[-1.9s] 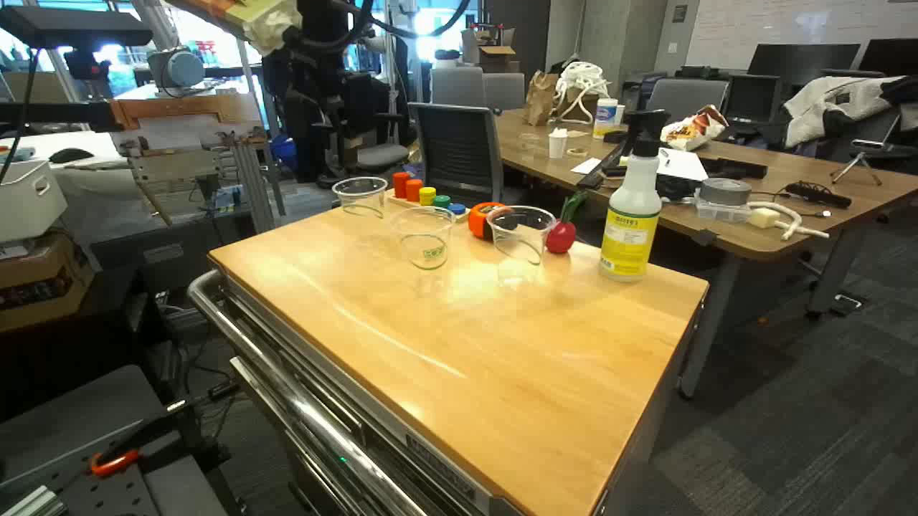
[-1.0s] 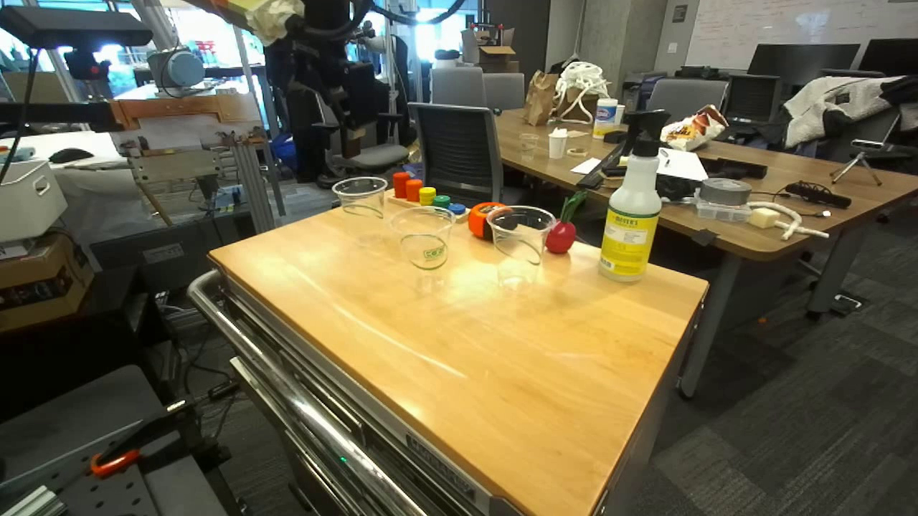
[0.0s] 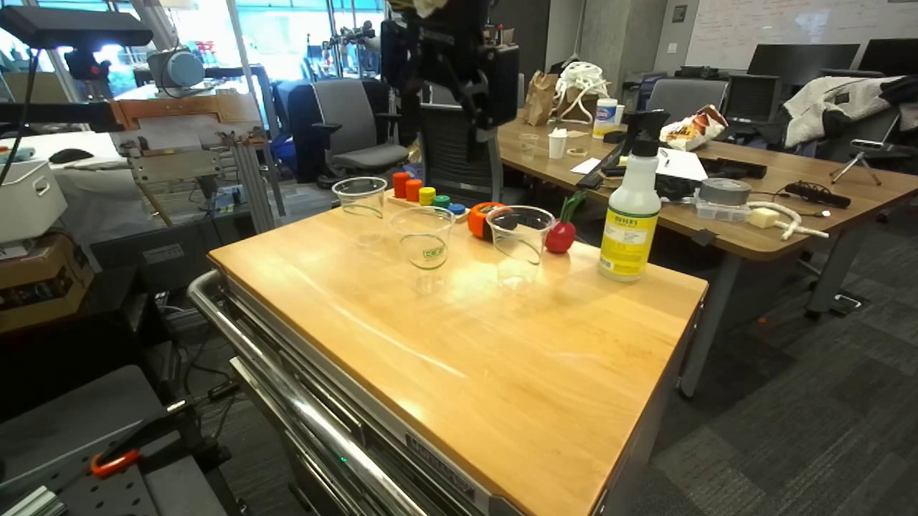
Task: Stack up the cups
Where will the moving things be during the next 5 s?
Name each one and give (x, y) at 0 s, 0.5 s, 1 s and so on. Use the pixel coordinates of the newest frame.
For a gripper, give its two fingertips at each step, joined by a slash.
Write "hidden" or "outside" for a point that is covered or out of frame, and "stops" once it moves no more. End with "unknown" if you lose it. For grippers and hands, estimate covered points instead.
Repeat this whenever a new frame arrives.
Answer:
clear plastic cup: (519, 242) (519, 242) (519, 242) (519, 242) (517, 241) (521, 213) (496, 185) (441, 173) (393, 165) (389, 180) (392, 183)
gripper: (474, 164)/(413, 138) (522, 214)/(467, 188) (570, 230)/(516, 210) (565, 248)/(524, 231) (538, 240)/(529, 235) (539, 222)/(536, 220) (537, 143)/(535, 141) (455, 118)/(453, 116) (410, 165)/(408, 163) (409, 179)/(407, 177) (415, 176)/(412, 174)

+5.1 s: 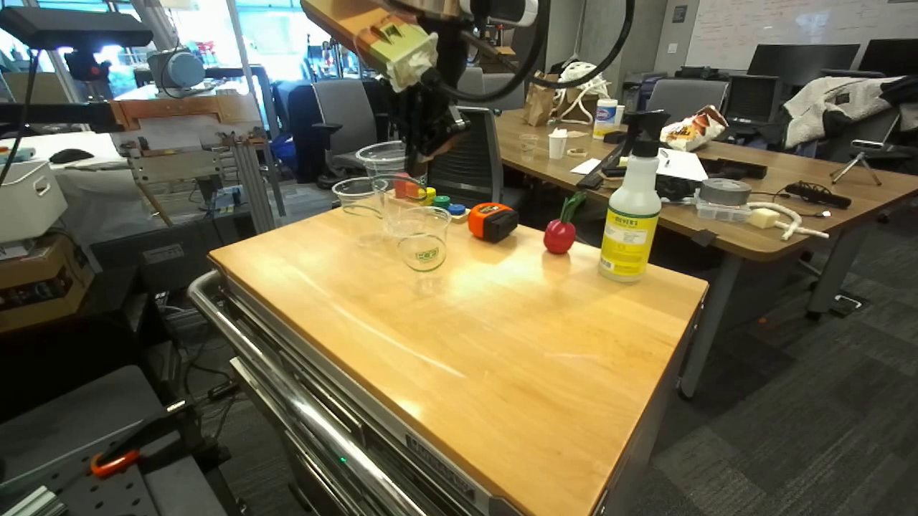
clear plastic cup: (393, 183) (404, 220) (416, 236) (431, 241) (433, 242) (433, 242) (427, 237) (431, 197) (395, 133) (359, 122) (355, 147)
clear plastic cup with green logo: (422, 247) (412, 249) (416, 247) (431, 248) (433, 248) (433, 248) (429, 242) (432, 203) (397, 138) (361, 126) (357, 153)
gripper: (416, 178)/(414, 176) (421, 213)/(417, 210) (453, 210)/(422, 189) (469, 223)/(416, 197) (465, 254)/(414, 229) (465, 259)/(432, 242) (447, 250)/(444, 248) (449, 215)/(446, 213) (416, 124)/(414, 122) (373, 117)/(370, 116) (376, 148)/(373, 147)

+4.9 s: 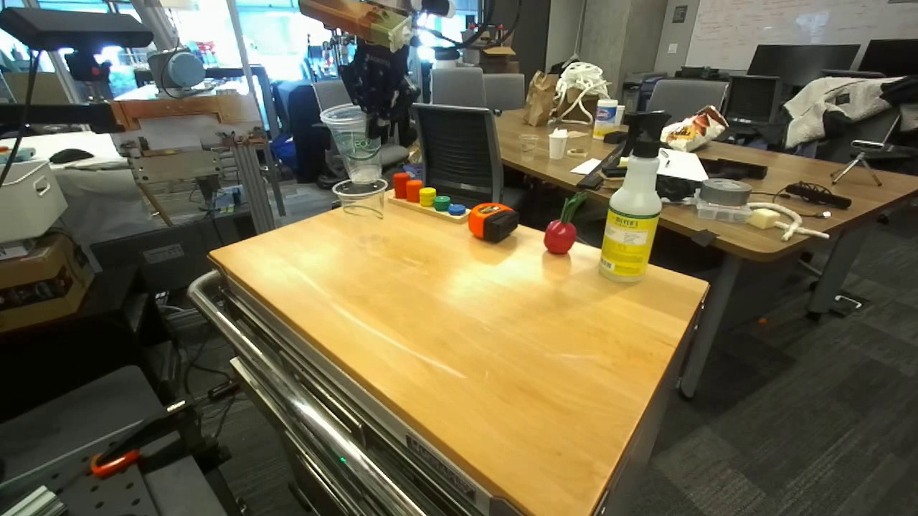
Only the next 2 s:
clear plastic cup: (354, 140) (358, 167) (366, 206) stops
clear plastic cup with green logo: (356, 146) (359, 173) (366, 209) stops
gripper: (375, 139)/(372, 138) (378, 167)/(375, 165) (387, 176)/(371, 169) (412, 148)/(368, 134) (436, 109)/(382, 102)

